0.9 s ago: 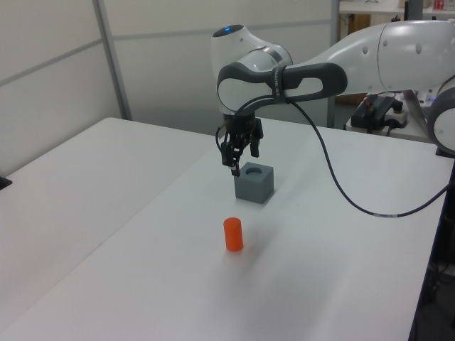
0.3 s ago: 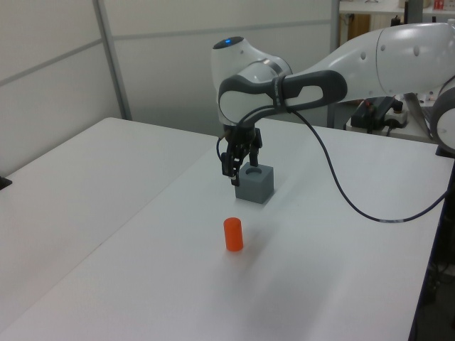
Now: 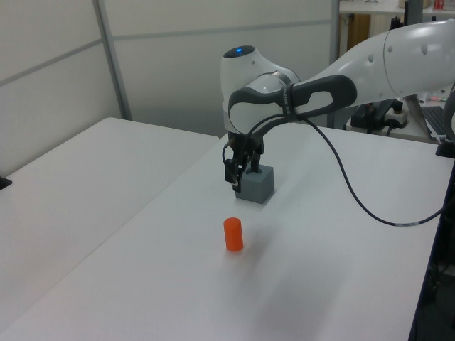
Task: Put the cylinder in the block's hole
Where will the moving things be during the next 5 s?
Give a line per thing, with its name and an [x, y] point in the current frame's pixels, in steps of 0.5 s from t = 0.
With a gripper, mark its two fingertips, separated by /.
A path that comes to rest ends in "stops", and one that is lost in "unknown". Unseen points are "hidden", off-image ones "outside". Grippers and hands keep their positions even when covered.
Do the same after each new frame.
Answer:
orange cylinder: [233, 234] [233, 234] [233, 234] [227, 232] [222, 226] [222, 197] [242, 161] [255, 152] [258, 157] [254, 161] [249, 168]
gripper: [255, 172]/[238, 190] [246, 198]/[232, 218] [244, 215]/[232, 235] [236, 221]/[229, 233] [231, 221]/[225, 232] [227, 193]/[219, 203] [253, 150]/[243, 158] [265, 144]/[255, 152] [267, 150]/[257, 158] [265, 153]/[255, 162] [268, 152]/[253, 166]

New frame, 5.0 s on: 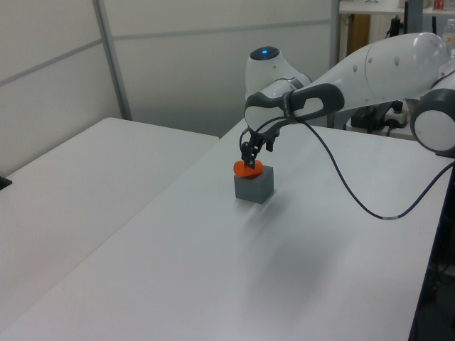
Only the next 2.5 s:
gripper: [268, 152]/[253, 166] [268, 151]/[250, 167] [264, 156]/[247, 173] [261, 150]/[244, 167] [263, 144]/[245, 160] [250, 157]/[233, 174]

